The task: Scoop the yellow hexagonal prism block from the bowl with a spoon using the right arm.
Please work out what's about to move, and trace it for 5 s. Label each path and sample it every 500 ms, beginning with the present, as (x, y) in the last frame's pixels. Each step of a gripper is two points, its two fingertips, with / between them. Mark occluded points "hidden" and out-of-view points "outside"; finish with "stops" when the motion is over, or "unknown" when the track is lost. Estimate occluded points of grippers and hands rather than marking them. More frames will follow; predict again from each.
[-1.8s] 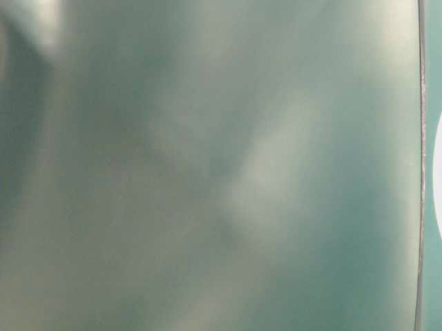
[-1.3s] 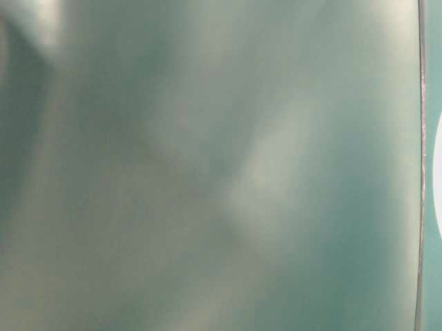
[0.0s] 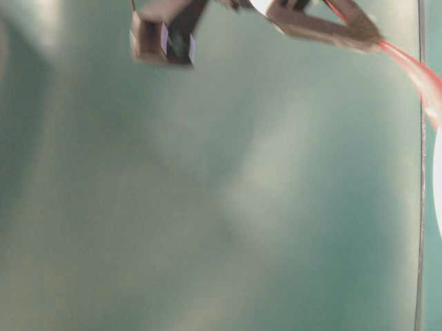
red spoon: (416, 74) (434, 84) (423, 71) (429, 104) (436, 138) (438, 154) (401, 161) (318, 152) (276, 144) (274, 145) (273, 146)
yellow hexagonal prism block: hidden hidden hidden hidden hidden hidden (377, 195) (314, 177) (271, 165) (268, 166) (267, 167)
black robot gripper: (378, 48)/(381, 41) (424, 84)/(427, 76) (441, 88)/(441, 77) (439, 115)/(440, 106) (437, 142)/(440, 135) (431, 153)/(435, 146) (380, 133)/(386, 127) (294, 103)/(301, 98) (255, 91)/(263, 88) (253, 92)/(261, 88) (251, 92)/(260, 88)

